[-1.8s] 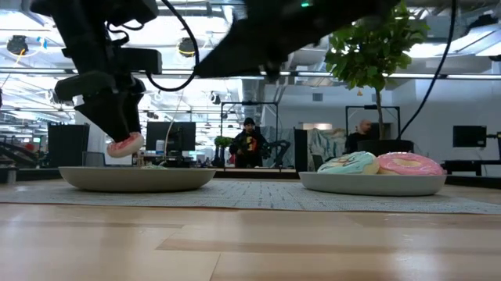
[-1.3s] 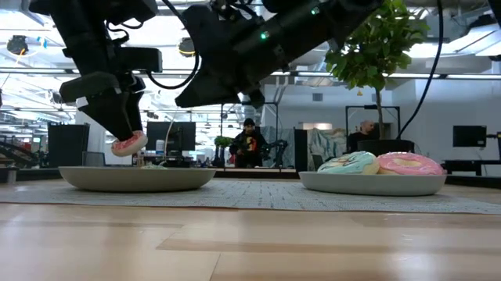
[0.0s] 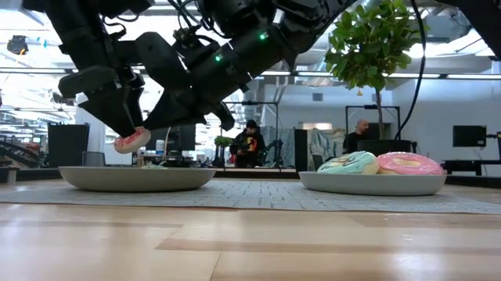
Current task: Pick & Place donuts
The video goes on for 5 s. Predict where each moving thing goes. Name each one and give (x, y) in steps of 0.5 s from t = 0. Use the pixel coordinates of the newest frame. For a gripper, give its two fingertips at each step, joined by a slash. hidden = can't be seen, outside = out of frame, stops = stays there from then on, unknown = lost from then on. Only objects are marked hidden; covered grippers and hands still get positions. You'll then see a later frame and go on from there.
small pink-frosted donut: (132, 140) (135, 139) (136, 144) (120, 171) hidden hidden hidden hidden hidden hidden hidden
robot's left gripper: (144, 135)/(136, 142) (146, 134)/(139, 140) (145, 134)/(139, 140) (117, 152)/(111, 162) (124, 145)/(118, 157) (149, 100)/(147, 104) (172, 93)/(172, 92) (175, 100)/(176, 97) (177, 136)/(180, 135) (161, 150)/(165, 150) (158, 152)/(163, 151)
robot's right gripper: (147, 125)/(147, 125) (151, 126)/(151, 126) (147, 123)/(147, 123) (138, 140)/(138, 140) (158, 143)/(158, 143) (204, 100)/(204, 100) (281, 80)/(281, 80) (333, 71)/(333, 71) (369, 70)/(369, 70) (384, 69)/(384, 69) (388, 68)/(388, 68)

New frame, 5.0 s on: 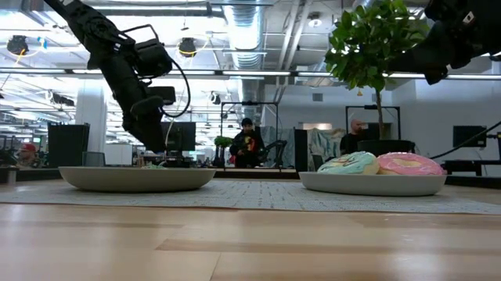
robot's left gripper: (158, 152)/(163, 151) (165, 149)/(170, 148) (163, 167)/(171, 168) (161, 169)/(170, 170) (163, 169)/(171, 171) (169, 171)/(176, 174) (171, 172)/(175, 173) (178, 164)/(181, 164) (174, 146)/(177, 145) (168, 148)/(170, 147) (169, 164)/(174, 166)

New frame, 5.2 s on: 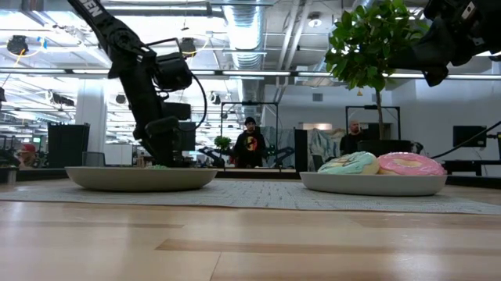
small white donut: hidden hidden hidden hidden (182, 149) (154, 120) (138, 152) (138, 166) (138, 168) (137, 169) hidden
robot's left gripper: (165, 167)/(171, 169) (170, 171)/(176, 173) (173, 176)/(178, 178) (176, 177)/(178, 177) (180, 150)/(182, 149) (156, 115)/(156, 111) (139, 152)/(139, 152) (138, 166)/(136, 168) (134, 166)/(132, 169) (135, 161)/(132, 163) (131, 124)/(129, 132)

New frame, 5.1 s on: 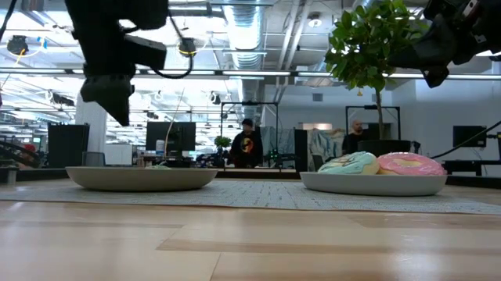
beige plate: (142, 179) (142, 179) (142, 179) (142, 179) (142, 179) (142, 179) (142, 179) (139, 179) (132, 180) (127, 180) (127, 180)
robot's left gripper: (126, 116)/(124, 126) (110, 115)/(110, 126) (120, 113)/(123, 115) (124, 124)/(127, 122) (143, 154)/(149, 154) (149, 173)/(155, 174) (144, 182)/(150, 184) (132, 187)/(139, 189) (120, 185)/(129, 186) (120, 181)/(128, 182) (126, 179)/(133, 180)

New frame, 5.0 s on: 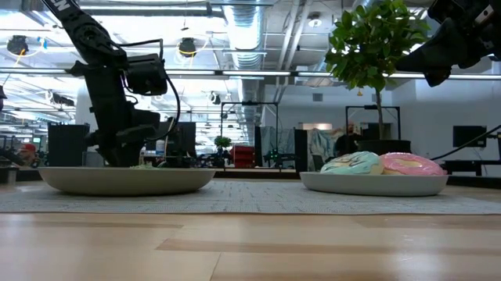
robot's left gripper: (126, 179)/(133, 180) (130, 175)/(138, 177) (130, 178)/(138, 179) (127, 180)/(134, 181) (130, 178)/(138, 180) (167, 130)/(174, 128) (156, 60)/(156, 52) (141, 57)/(136, 46) (131, 65)/(125, 54) (129, 69)/(122, 59) (132, 70)/(124, 60)
robot's right gripper: (396, 68)/(396, 68) (396, 68)/(396, 68) (396, 68)/(396, 68) (396, 68)/(396, 68) (396, 68)/(396, 68) (394, 54)/(394, 54) (413, 41)/(413, 41) (433, 19)/(433, 19) (432, 17)/(432, 17) (434, 10)/(434, 10) (430, 24)/(430, 24)

